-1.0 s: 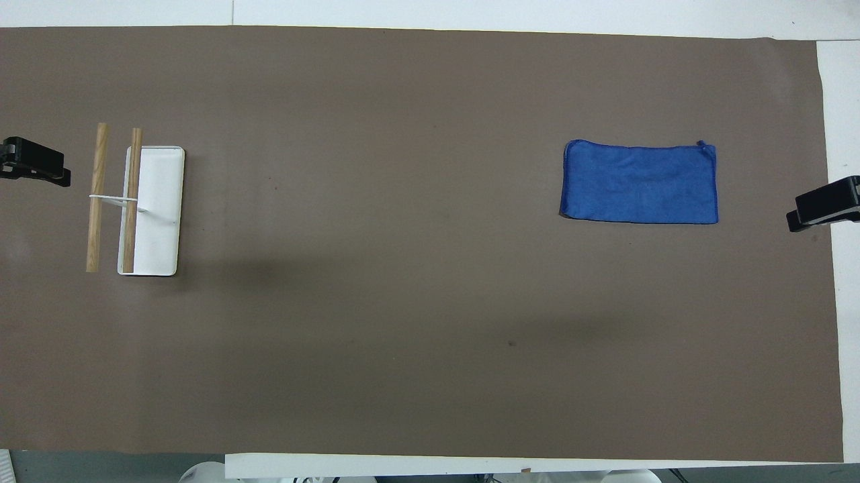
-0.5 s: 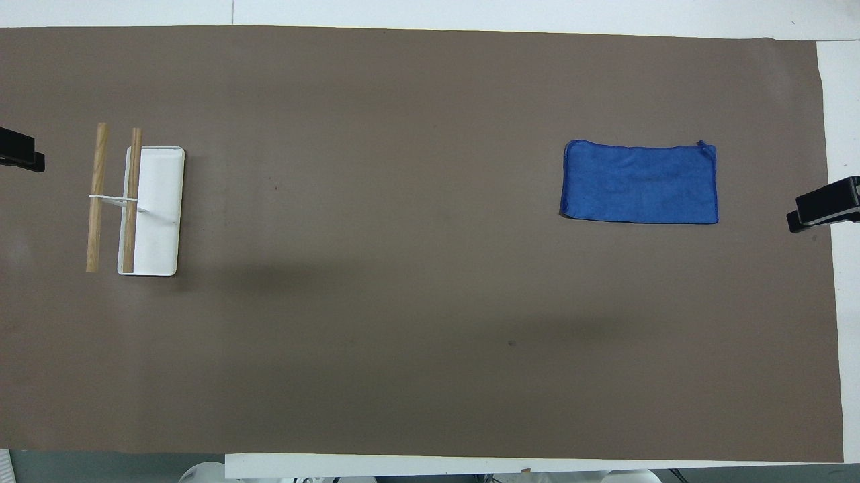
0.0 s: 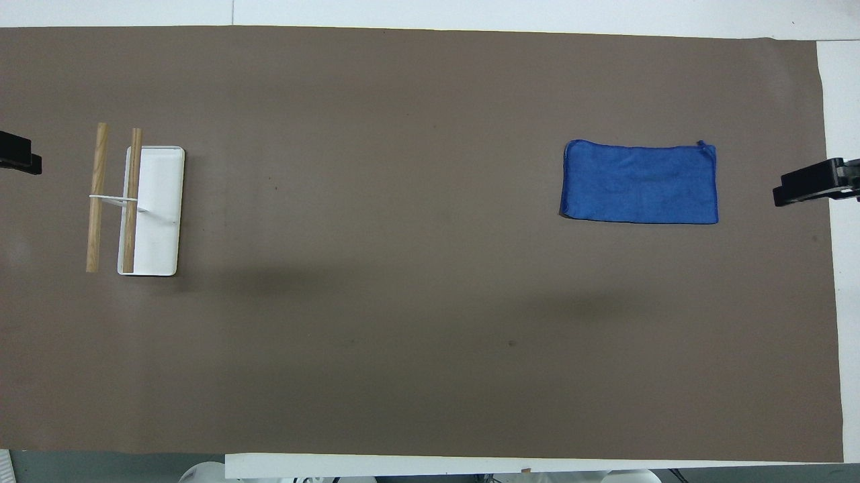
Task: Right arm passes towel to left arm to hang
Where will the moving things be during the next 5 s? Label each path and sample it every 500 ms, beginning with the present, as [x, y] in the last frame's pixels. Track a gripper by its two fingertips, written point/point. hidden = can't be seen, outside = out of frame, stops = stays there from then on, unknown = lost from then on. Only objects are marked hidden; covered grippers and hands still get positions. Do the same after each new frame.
blue towel: [640, 182] [640, 182] [640, 182] [639, 183] [625, 181] [569, 162] [458, 163] [332, 176] [296, 188] stops
robot's left gripper: [19, 161]/outside [19, 162]/outside [19, 162]/outside [19, 162]/outside [19, 162]/outside [19, 162]/outside [49, 185]/outside [215, 168]/[155, 198] [263, 140]/[229, 189] [278, 161]/[259, 196] [271, 181]/[270, 182]
robot's right gripper: [854, 191]/[777, 195] [724, 186]/[669, 192] [669, 199]/[634, 203] [661, 202]/[631, 206] [643, 204]/[640, 204] [591, 170]/[588, 169] [467, 155]/[464, 153] [350, 160]/[348, 156] [311, 174]/[309, 170] stops

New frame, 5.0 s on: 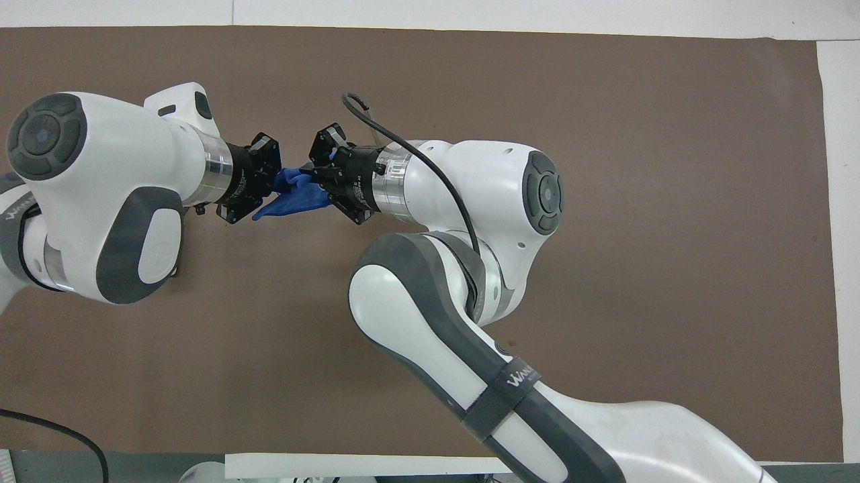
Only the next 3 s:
blue towel: [293, 192] [292, 190] [207, 148] [134, 152] [96, 162] [94, 162] [115, 163]
robot's left gripper: [271, 181]/[270, 182] [268, 175]/[268, 176] [176, 110]/[175, 111] [41, 122]/[41, 123] outside outside outside
robot's right gripper: [310, 175]/[308, 171] [311, 178]/[307, 169] [368, 182]/[329, 147] [540, 135]/[489, 123] [656, 137]/[593, 136] [859, 184]/[773, 183] outside/[792, 220]

